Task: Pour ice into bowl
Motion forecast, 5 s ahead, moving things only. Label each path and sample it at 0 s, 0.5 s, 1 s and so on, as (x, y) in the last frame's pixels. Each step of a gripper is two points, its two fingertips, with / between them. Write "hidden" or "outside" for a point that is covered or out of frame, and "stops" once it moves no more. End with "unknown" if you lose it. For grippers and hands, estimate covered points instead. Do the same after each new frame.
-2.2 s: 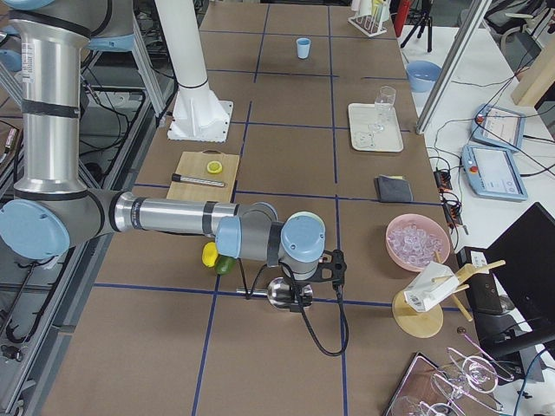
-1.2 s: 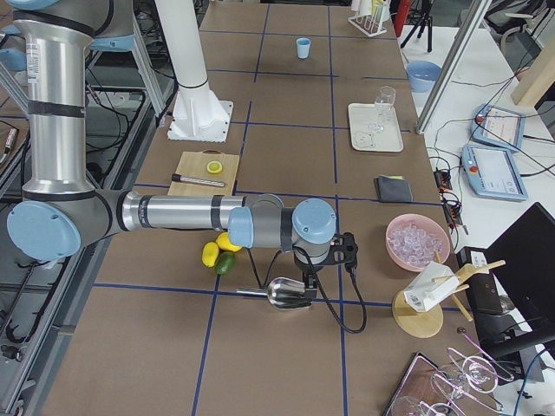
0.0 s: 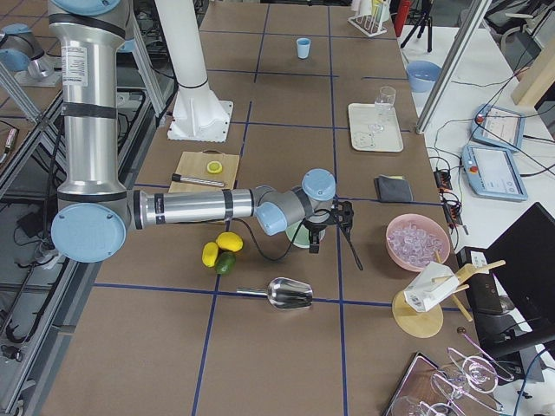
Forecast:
pale green bowl: (305, 232) (305, 232) (305, 232) (304, 226) (301, 215) (304, 177) (307, 135) (309, 105) (307, 97) (305, 89) (305, 89)
robot's left gripper: outside/(310, 6) (302, 1)/(300, 8) (300, 3)/(299, 10) (299, 3)/(297, 10) (296, 9)/(295, 16) (288, 21)/(288, 28) (285, 27)/(284, 35) (285, 35)/(285, 43) (287, 38)/(287, 47) (287, 41)/(287, 49) (287, 43)/(287, 52)
robot's right gripper: (314, 224)/(313, 249) (310, 225)/(309, 248) (306, 235)/(305, 258) (304, 241)/(303, 250) (297, 229)/(297, 231) (303, 189)/(303, 190) (306, 141)/(306, 142) (297, 109)/(297, 110) (302, 93)/(302, 93) (301, 96)/(301, 96) (301, 95)/(298, 103)

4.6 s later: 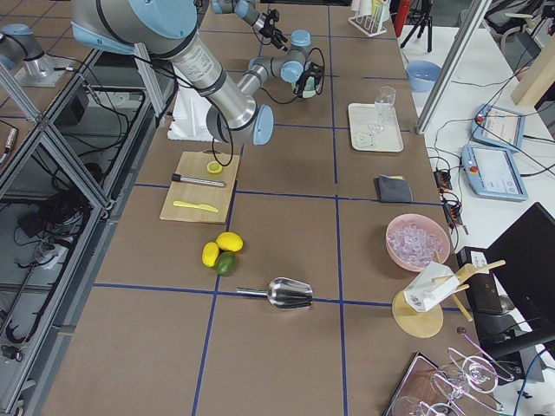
light blue cup: hidden hidden (303, 48) hidden hidden hidden hidden hidden hidden hidden (313, 42)
robot's left gripper: (287, 42)/(287, 50) (288, 44)/(288, 52) (290, 44)/(290, 53) (292, 45)/(292, 54) (294, 44)/(295, 52) (299, 44)/(300, 53) (305, 45)/(306, 55) (306, 45)/(308, 54) (308, 46)/(309, 53) (313, 39)/(313, 47) (317, 40)/(315, 49)
robot's right gripper: (301, 96)/(300, 97) (301, 94)/(297, 103) (302, 87)/(296, 100) (302, 84)/(296, 98) (303, 84)/(297, 98) (309, 98)/(302, 112) (313, 101)/(306, 115) (313, 99)/(307, 114) (313, 99)/(307, 113) (309, 104)/(304, 119) (305, 110)/(299, 126)

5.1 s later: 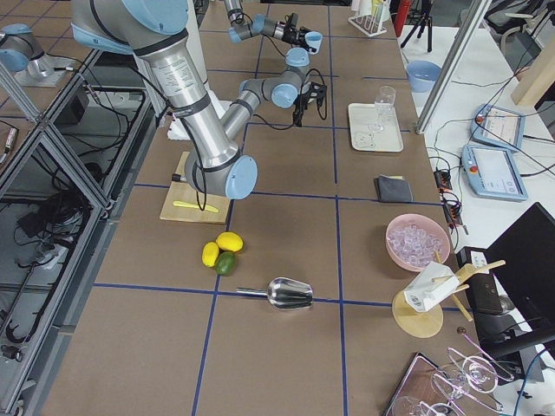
light blue cup: (313, 42) (315, 46) (316, 51) (318, 55) (316, 57) stops
robot's left gripper: (318, 41)/(316, 51) (321, 44)/(318, 56) (323, 49)/(321, 62) (325, 52)/(322, 66) (321, 55)/(317, 69) (320, 53)/(316, 66) (321, 50)/(317, 61) (321, 50)/(317, 60) stops

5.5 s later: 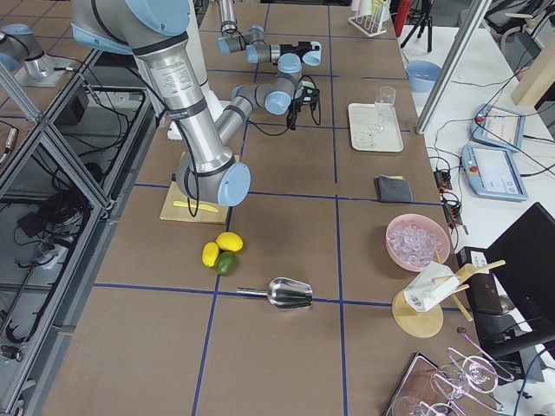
light blue cup: (312, 55) (310, 50) (309, 45) (306, 39) (304, 32) (301, 25) (299, 22) (299, 24) (299, 27) (299, 33) (300, 40)
robot's left gripper: (319, 49)/(316, 56) (319, 48)/(316, 55) (317, 42)/(314, 50) (313, 27)/(311, 36) (309, 16)/(308, 27) (308, 16)/(305, 28) (307, 17)/(304, 30) (306, 20)/(303, 32) (305, 25)/(302, 34) (304, 30)/(302, 37) (304, 39)/(302, 45)

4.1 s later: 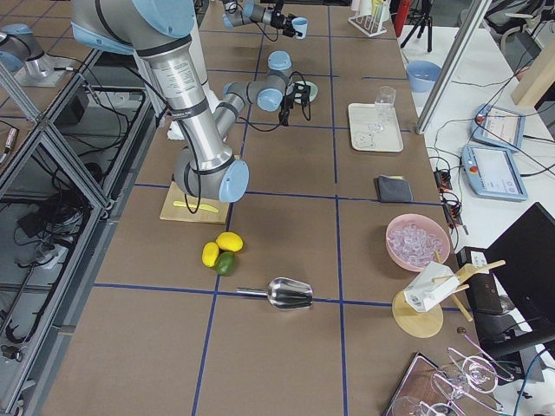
light blue cup: (299, 28) (300, 35) (300, 42) (300, 46) stops
robot's left gripper: (305, 27)/(302, 35) (304, 33)/(302, 39) (304, 42)/(302, 48) (304, 46)/(302, 52) (303, 47)/(302, 54) (303, 47)/(301, 54) (302, 46)/(299, 55) (301, 47)/(299, 56) (300, 47)/(297, 56) (297, 46)/(294, 54) (294, 45)/(290, 53)
robot's right gripper: (291, 109)/(286, 125) (290, 108)/(286, 124) (290, 106)/(285, 122) (289, 105)/(284, 121) (289, 105)/(284, 121) (289, 105)/(284, 121) (289, 105)/(284, 121) (289, 105)/(284, 121) (288, 105)/(283, 121) (290, 101)/(285, 116) (293, 99)/(289, 114)

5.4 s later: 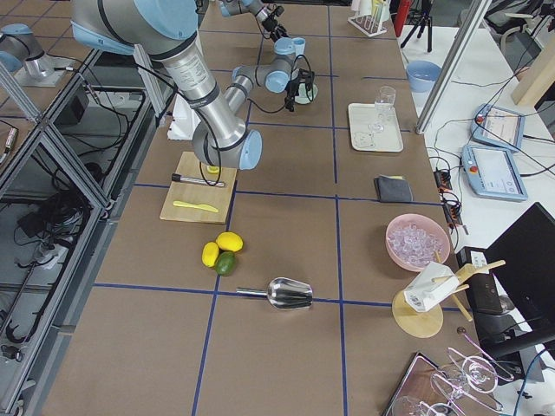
pale green bowl: (304, 92) (304, 92) (304, 92) (304, 89) (304, 84) (306, 88) (309, 99) (308, 137) (307, 179) (304, 209) (298, 223)
robot's left gripper: (289, 41)/(285, 48) (285, 36)/(280, 42) (283, 34)/(278, 39) (281, 30)/(276, 35) (283, 25)/(279, 30) (298, 21)/(293, 28) (319, 11)/(313, 22) (332, 3)/(325, 13) stops
robot's right gripper: (297, 96)/(292, 111) (301, 92)/(296, 106) (303, 94)/(298, 108) (300, 103)/(299, 105) (300, 94)/(300, 95) (300, 96)/(300, 96) (306, 111)/(306, 112) (321, 139)/(321, 140) (320, 191)/(320, 192) (300, 229)/(300, 231) (296, 238)/(296, 241)

